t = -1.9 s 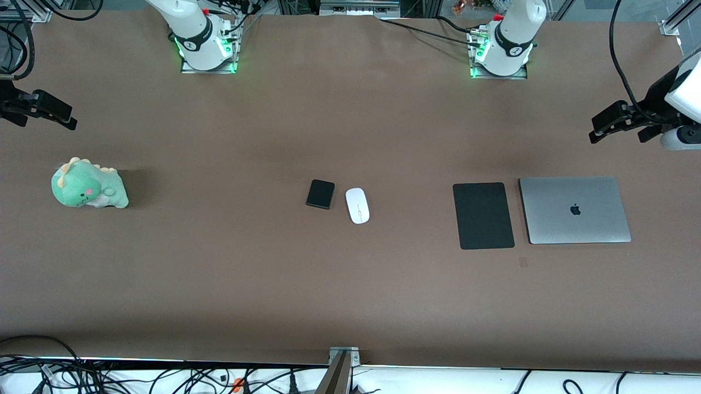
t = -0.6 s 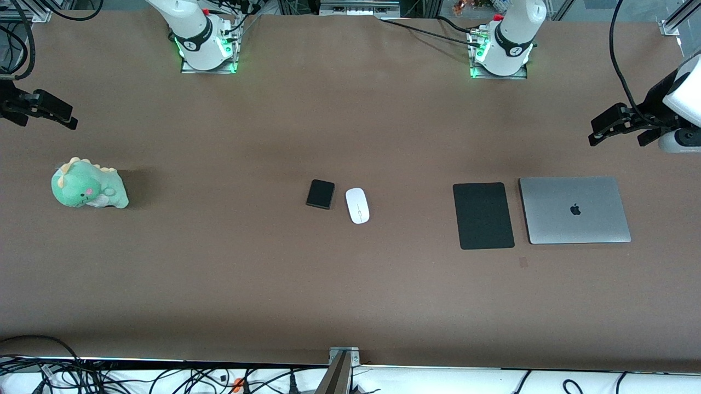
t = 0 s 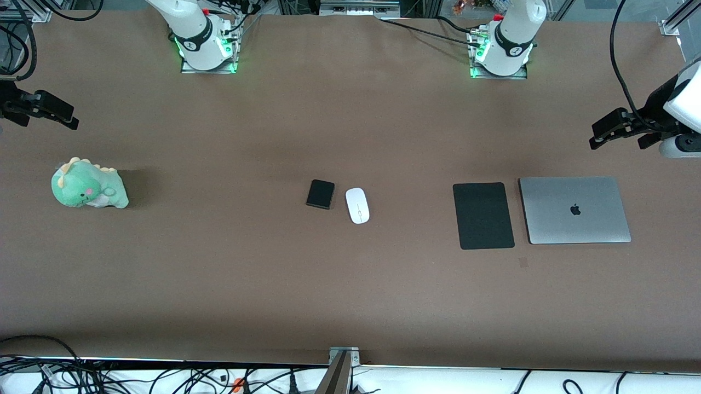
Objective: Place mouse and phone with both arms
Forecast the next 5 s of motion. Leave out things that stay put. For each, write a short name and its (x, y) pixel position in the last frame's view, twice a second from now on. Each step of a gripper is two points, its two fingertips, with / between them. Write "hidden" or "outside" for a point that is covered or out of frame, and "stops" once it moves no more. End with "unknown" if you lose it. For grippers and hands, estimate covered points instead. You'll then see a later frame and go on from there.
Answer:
white computer mouse: (357, 206) (357, 206) (357, 206) (357, 206) (357, 206) (357, 206) (357, 206) (357, 206) (359, 209) (372, 222) (423, 234)
robot's left gripper: (593, 145)/(638, 144) (584, 141)/(629, 141) (581, 139)/(626, 140) (503, 149)/(544, 147) (415, 177)/(448, 171) (356, 192)/(384, 186) (338, 194)/(365, 187) (340, 203)/(366, 195) (345, 203)/(362, 198) (360, 218)/(377, 214) (413, 228)/(432, 226)
robot's right gripper: (30, 123)/(75, 126) (31, 122)/(76, 125) (34, 122)/(79, 125) (52, 130)/(95, 131) (80, 149)/(121, 151) (95, 161)/(133, 165) (96, 161)/(134, 165) (96, 161)/(134, 165) (97, 161)/(135, 165) (121, 159)/(159, 165) (160, 165)/(195, 172)

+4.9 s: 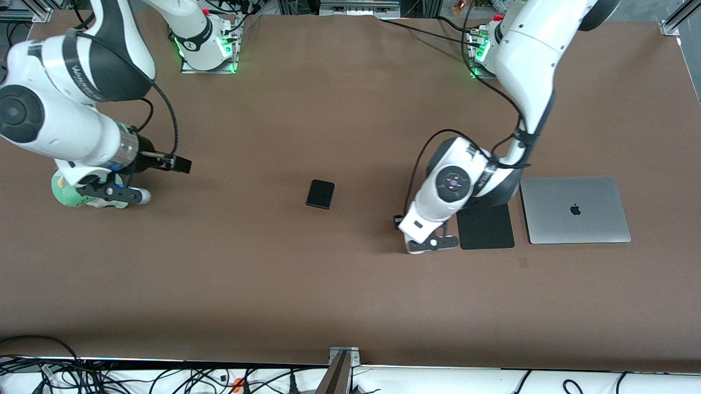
white computer mouse: (414, 236) (462, 222) (485, 215) stops
small black phone: (320, 194) (320, 194) (320, 194) (320, 194) (317, 195) (314, 196) (281, 211) (228, 217) (185, 208) (172, 205) (173, 205)
robot's left gripper: (402, 228)/(421, 226) (455, 215)/(473, 215) (478, 208)/(496, 208) (476, 208)/(504, 209) (500, 204)/(534, 203) (543, 164)/(585, 163) (577, 149)/(621, 149) (579, 147)/(624, 148) (585, 147)/(631, 148) stops
robot's right gripper: (150, 163)/(186, 169) (216, 174)/(249, 184) (278, 186)/(308, 194) (304, 192)/(332, 198) (305, 195)/(332, 199) (306, 197)/(329, 200) (267, 213)/(291, 212) (214, 221)/(238, 218) (166, 209)/(190, 209) (161, 206)/(184, 207) (155, 206)/(183, 207)

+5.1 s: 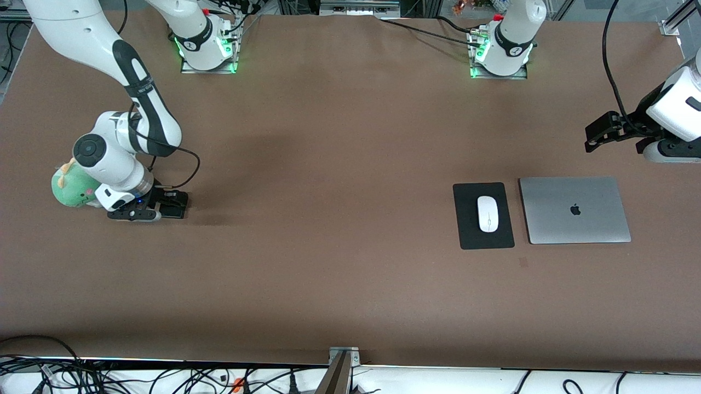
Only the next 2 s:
robot's right gripper: (154, 206)/(182, 207) (127, 198)/(159, 199) (85, 170)/(122, 170) (62, 135)/(103, 135) (52, 131)/(94, 132)

